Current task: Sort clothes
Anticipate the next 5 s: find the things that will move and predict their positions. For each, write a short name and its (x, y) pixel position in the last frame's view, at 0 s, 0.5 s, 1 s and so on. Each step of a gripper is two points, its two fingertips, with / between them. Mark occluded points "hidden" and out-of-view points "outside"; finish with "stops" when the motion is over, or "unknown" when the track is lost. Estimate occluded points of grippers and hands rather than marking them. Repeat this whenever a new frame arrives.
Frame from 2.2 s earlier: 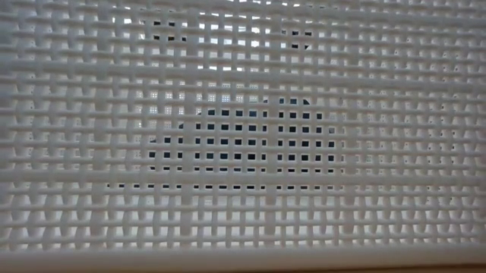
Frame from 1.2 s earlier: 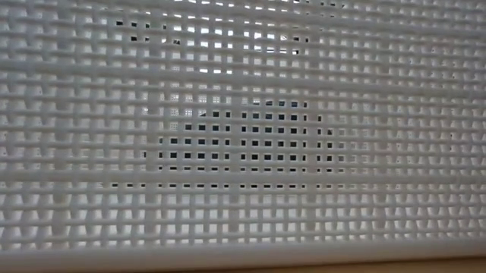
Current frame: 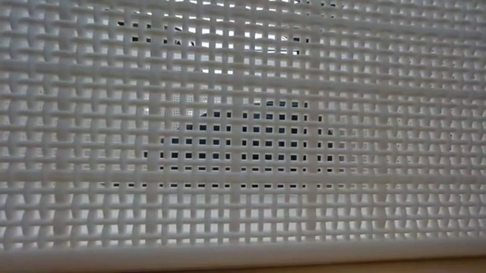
white woven plastic basket: (226, 32) (226, 32) (226, 32) (226, 32) (226, 32) (226, 32) (226, 32) (226, 32) (219, 37) (207, 45) (218, 63)
left gripper: (179, 64)/(187, 64) (179, 64)/(187, 64) (179, 64)/(187, 64) (179, 64)/(187, 64) (179, 64)/(187, 64) (179, 64)/(187, 64) (179, 64)/(187, 64) (178, 67)/(186, 67) (176, 73)/(184, 73) (174, 80)/(181, 80) (195, 88)/(203, 88)

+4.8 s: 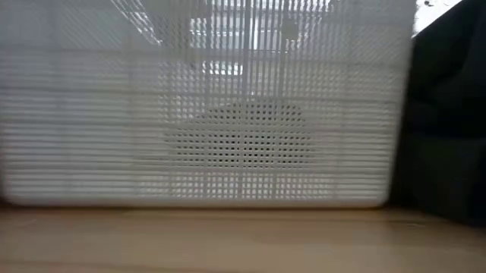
white woven plastic basket: (209, 57) (231, 73) (251, 89) (265, 102) (258, 103) stops
left gripper: (184, 85)/(191, 85) (212, 93)/(220, 93) (233, 101)/(241, 101) (221, 107)/(228, 107) (224, 108)/(232, 107) (208, 60)/(220, 57) outside (199, 20)/(228, 9) outside outside outside
right gripper: outside outside (358, 76)/(366, 76) (353, 75)/(361, 75) (350, 74)/(358, 74) (349, 73)/(357, 73) (350, 72)/(358, 72) (350, 59)/(359, 59) outside outside outside

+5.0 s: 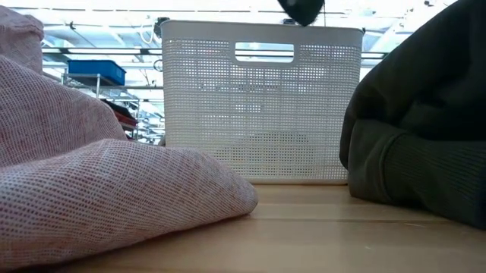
pink button-up shirt: (84, 161) (84, 161) (84, 162) (84, 165) (100, 153) (140, 115) (194, 128) (228, 144) (228, 145) (227, 147) (231, 146)
right gripper: outside outside outside (5, 83)/(33, 84) (0, 133)/(19, 129) outside outside outside outside outside outside

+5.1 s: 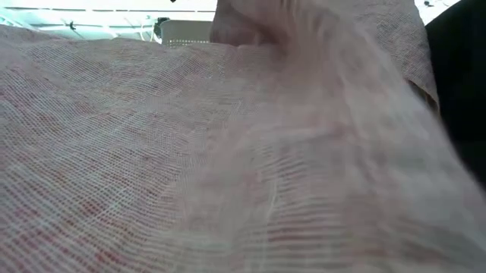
pink button-up shirt: (232, 146) (191, 119) (148, 104) (103, 99) (87, 93) (95, 89) (93, 89) (93, 89) (93, 89) (93, 89) (98, 89)

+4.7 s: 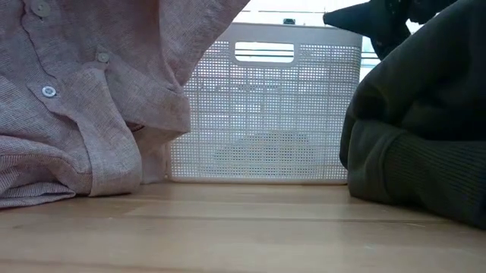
pink button-up shirt: (93, 89) (101, 89) (109, 88) (117, 88) (123, 89) (123, 88) (124, 92) (125, 96) (133, 110) (143, 127) (141, 127)

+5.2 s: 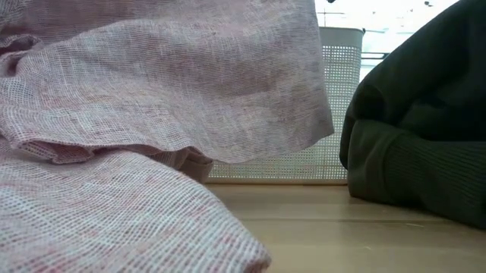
pink button-up shirt: (141, 127) (141, 125) (122, 127) (89, 118) (64, 115) (64, 111) (66, 110) (65, 102) (148, 91) (209, 140) (220, 123)
right gripper: outside outside outside outside (157, 21)/(167, 17) (118, 113)/(140, 100) (107, 140)/(119, 137) (125, 6)/(133, 3) outside outside outside

